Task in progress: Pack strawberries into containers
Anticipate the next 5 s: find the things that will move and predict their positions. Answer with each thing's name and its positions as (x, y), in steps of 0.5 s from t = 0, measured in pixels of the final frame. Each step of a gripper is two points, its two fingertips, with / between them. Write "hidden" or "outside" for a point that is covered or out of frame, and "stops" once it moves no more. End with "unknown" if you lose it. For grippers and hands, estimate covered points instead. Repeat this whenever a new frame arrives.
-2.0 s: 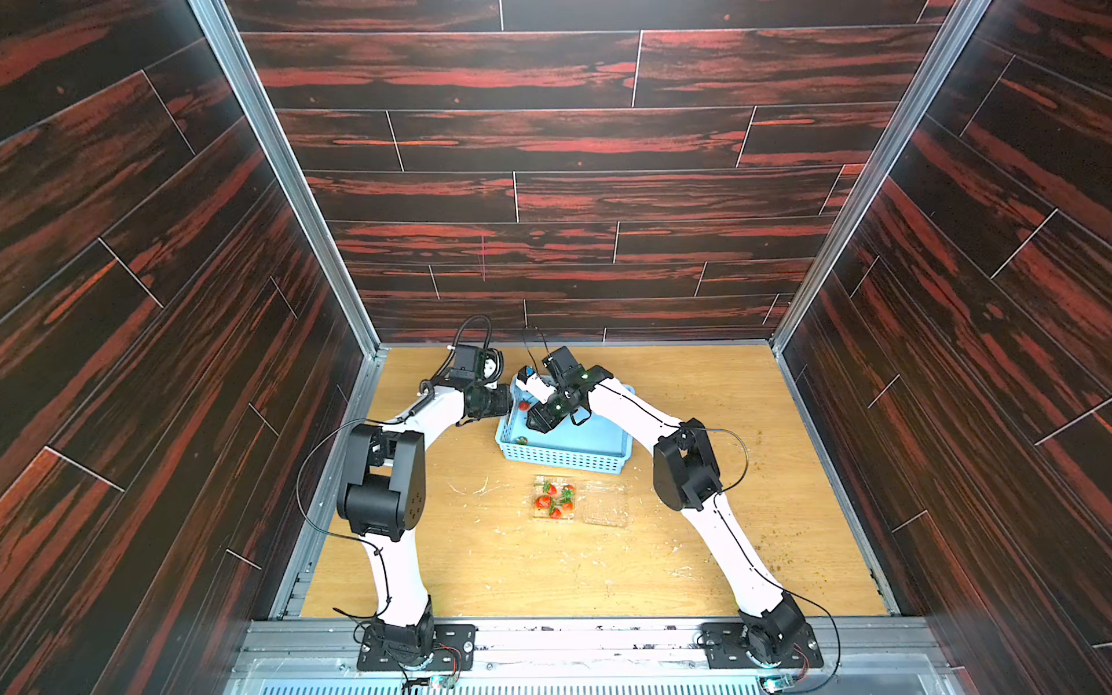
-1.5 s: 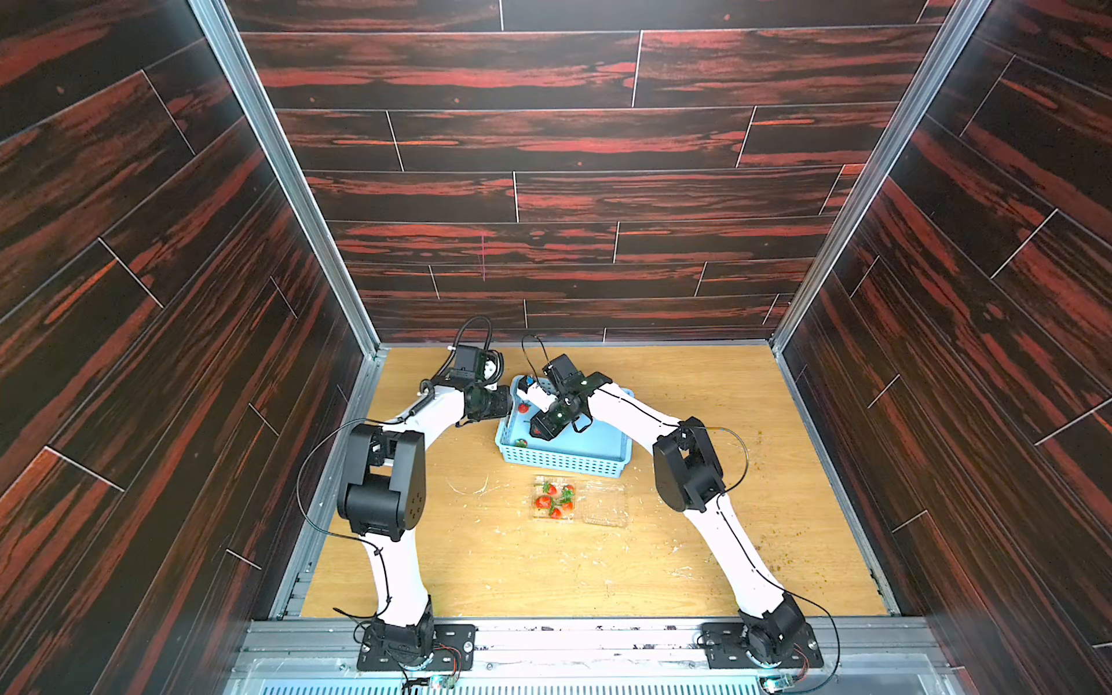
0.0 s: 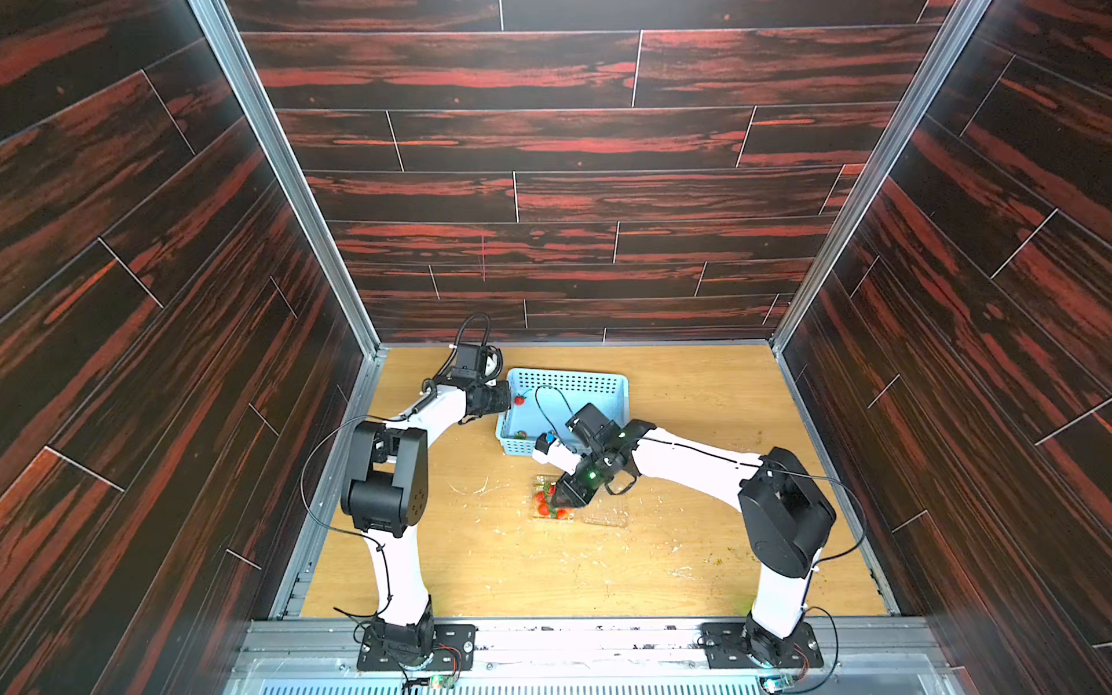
right gripper: (551, 502)/(559, 509) (540, 469)/(549, 477) (529, 436)/(539, 444) (526, 423)/(536, 432) (528, 424)/(538, 433) (530, 425)/(540, 434) (528, 425)/(539, 434) (526, 424)/(536, 433) (525, 425)/(536, 434) (526, 429)/(537, 438) (535, 422)/(547, 431)

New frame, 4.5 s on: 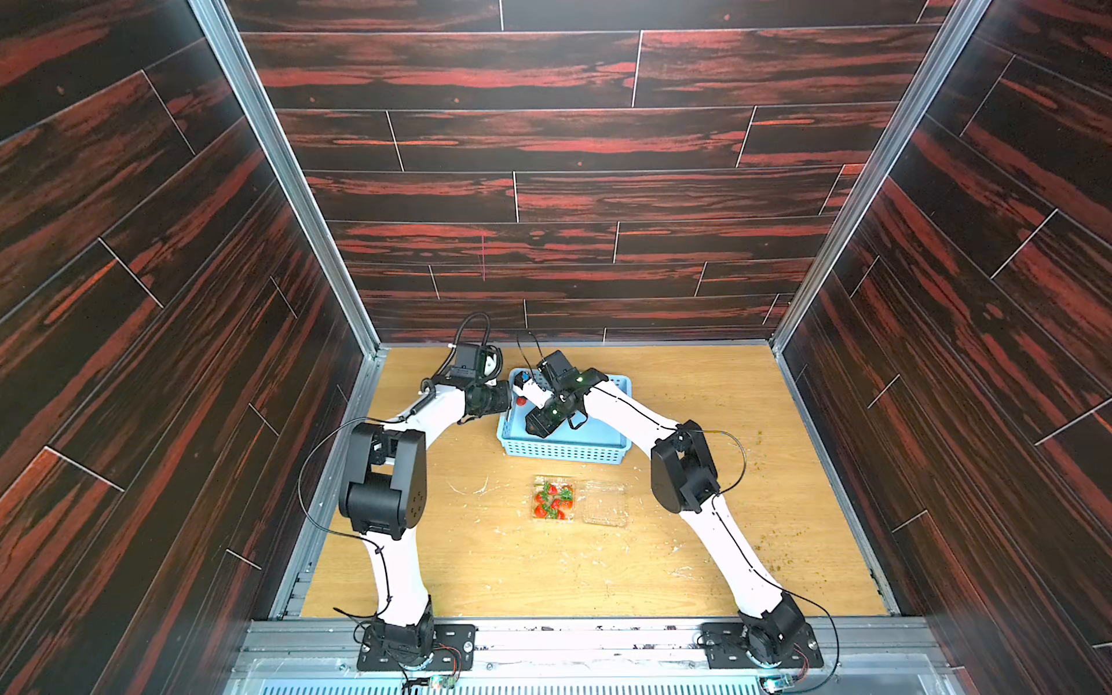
red strawberry: hidden hidden (535, 426) hidden hidden hidden hidden hidden (568, 420) hidden hidden
right gripper: (526, 429)/(537, 438) (535, 422)/(547, 431) (538, 421)/(550, 431) (532, 431)/(542, 440) (526, 427)/(537, 436) (526, 429)/(537, 438) (539, 425)/(551, 434) (550, 410)/(563, 420) (556, 411)/(570, 421) (563, 425)/(575, 434) (562, 426)/(573, 434)

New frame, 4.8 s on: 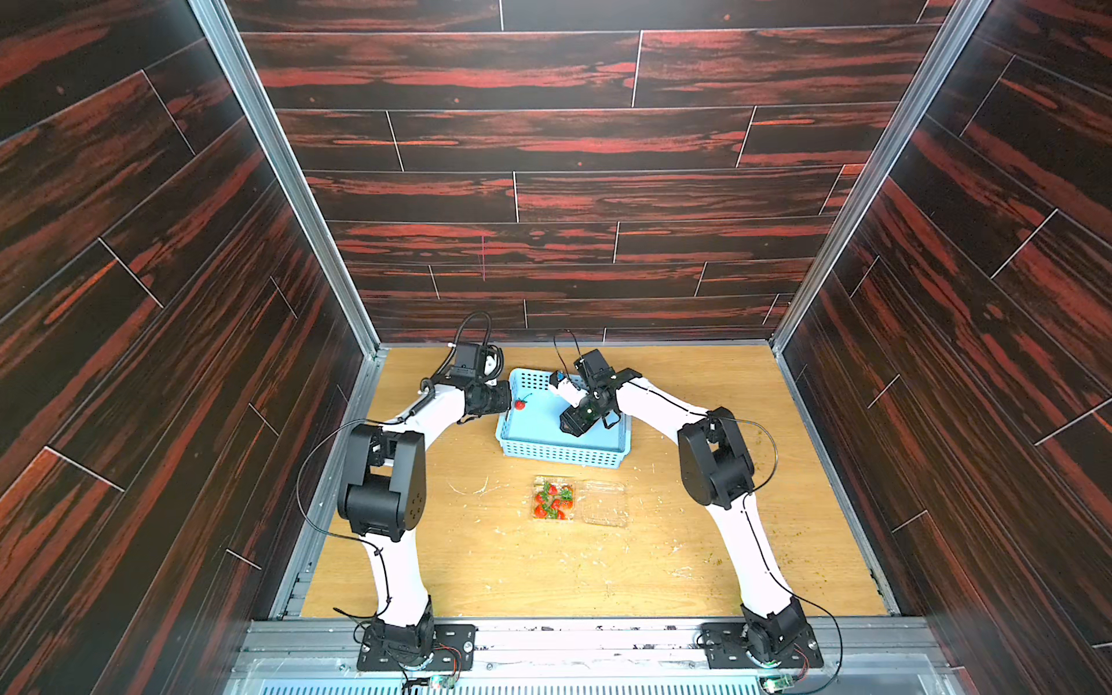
red strawberry: hidden hidden hidden (580, 426) hidden hidden hidden (556, 443) hidden (549, 502) (549, 502)
right gripper: (561, 427)/(572, 436) (564, 423)/(576, 432) (567, 418)/(579, 426) (570, 412)/(582, 420) (571, 425)/(583, 432) (576, 429)/(585, 434) (578, 424)/(587, 429) (559, 437)/(568, 445) (546, 488)/(556, 496) (541, 413)/(553, 423) (530, 401)/(539, 410)

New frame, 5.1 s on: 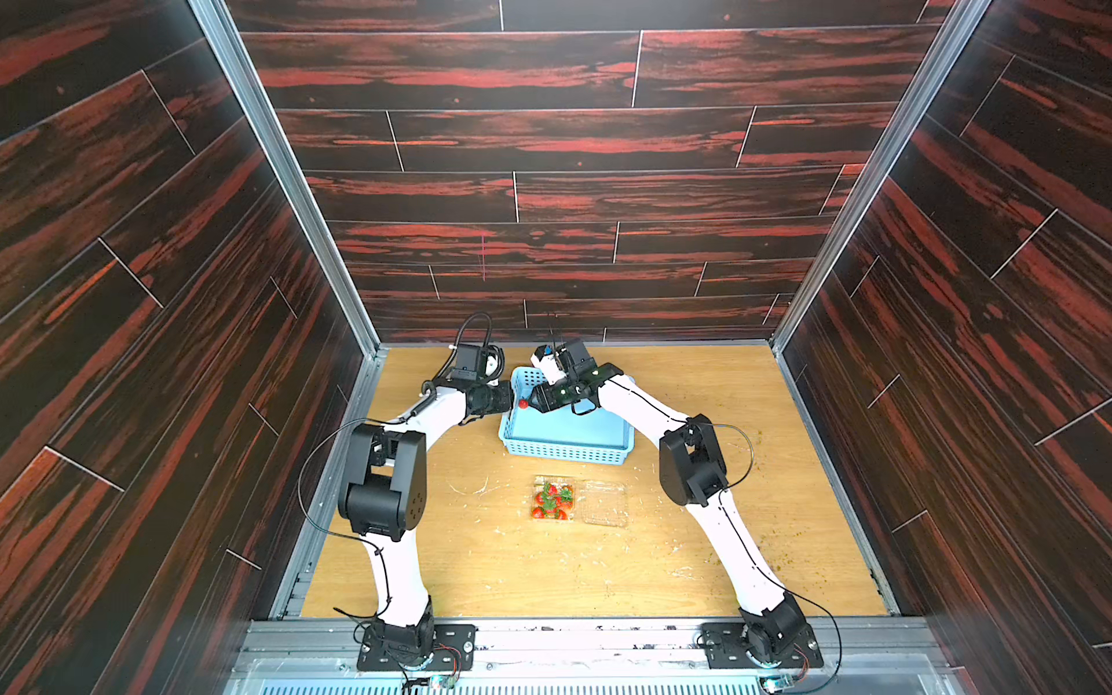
red strawberry with stem: (523, 403) (521, 406) (521, 407) (521, 407) (535, 410) (544, 419) (557, 489) hidden (568, 497) stops
left gripper: (513, 401)/(509, 398) (513, 403)/(509, 400) (513, 403)/(509, 400) (513, 403)/(509, 400) (513, 405)/(509, 401) (512, 404)/(509, 399) (511, 403)/(509, 391) (495, 416)/(493, 401) (516, 462)/(516, 448) (532, 481)/(532, 468) (543, 493)/(543, 481)
right gripper: (528, 401)/(537, 410) (525, 396)/(530, 405) (522, 395)/(527, 402) (523, 393)/(528, 400) (534, 397)/(539, 404) (543, 407)/(549, 415) (550, 481)/(560, 492) (557, 506)/(568, 516) (550, 485)/(563, 498) (592, 500)/(599, 510) (617, 512)/(622, 519)

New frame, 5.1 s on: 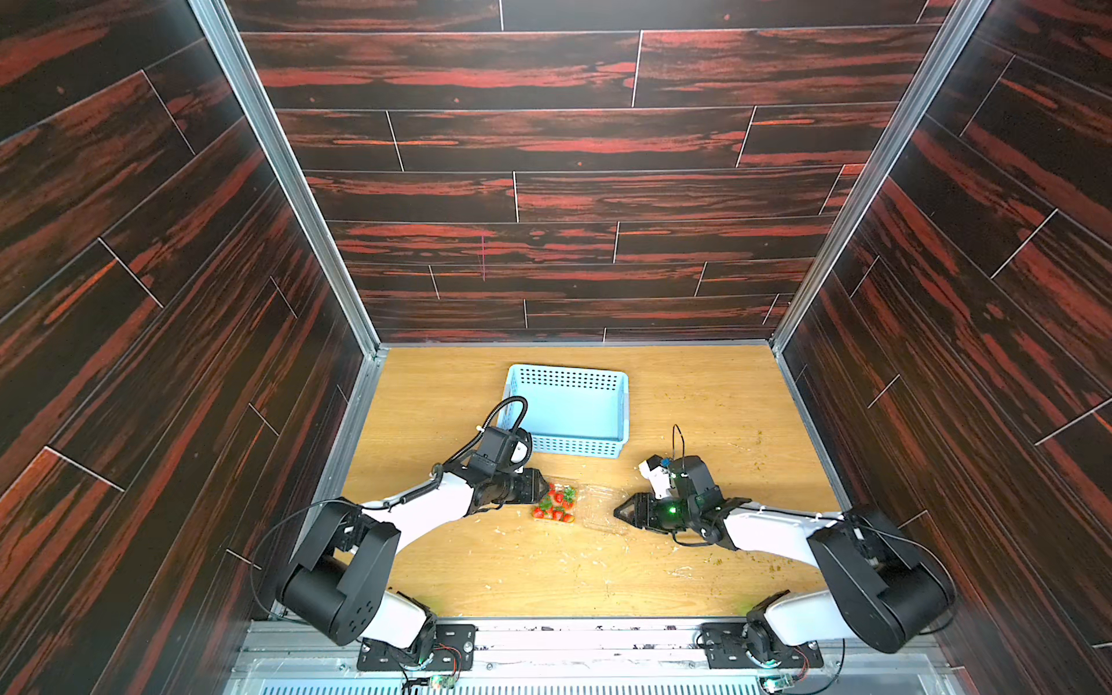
clear plastic clamshell container: (580, 504) (580, 502) (575, 500) (566, 499) (559, 506) (556, 509) (561, 506) (570, 504) stops
red strawberry with stem: (568, 495) (570, 493) (571, 494) (570, 495) (620, 520) (631, 530) (629, 530) (629, 530) (629, 530) (628, 524) (616, 496)
right gripper: (613, 511)/(619, 518) (610, 501)/(614, 508) (599, 490)/(602, 497) (583, 481)/(585, 488) (558, 471)/(561, 478) (558, 478)/(563, 485) (568, 474)/(573, 483) (607, 503)/(613, 513) (636, 524)/(643, 535) (628, 511)/(635, 523) (616, 484)/(623, 494)

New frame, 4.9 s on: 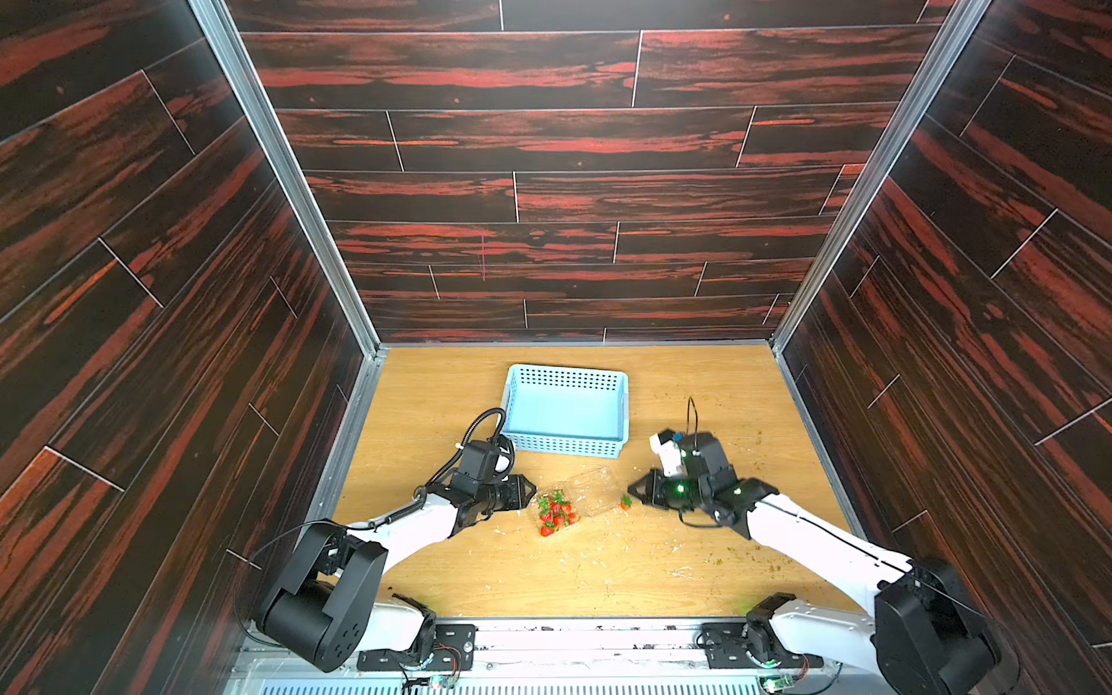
clear plastic clamshell container: (577, 502) (577, 502) (577, 502) (577, 502) (577, 502) (576, 502) (574, 500) (569, 499) (563, 502) (557, 505) (554, 507)
red strawberry with stem: (625, 502) (578, 489) (545, 502) stops
right gripper: (625, 490)/(632, 500) (575, 477)/(583, 487) (540, 488)/(550, 498) (551, 491)/(562, 501) (616, 491)/(622, 499) (616, 495)/(622, 502) (609, 490)/(614, 497) (603, 484)/(608, 490) (585, 483)/(590, 488) (561, 483)/(567, 488) (547, 483)/(553, 488)

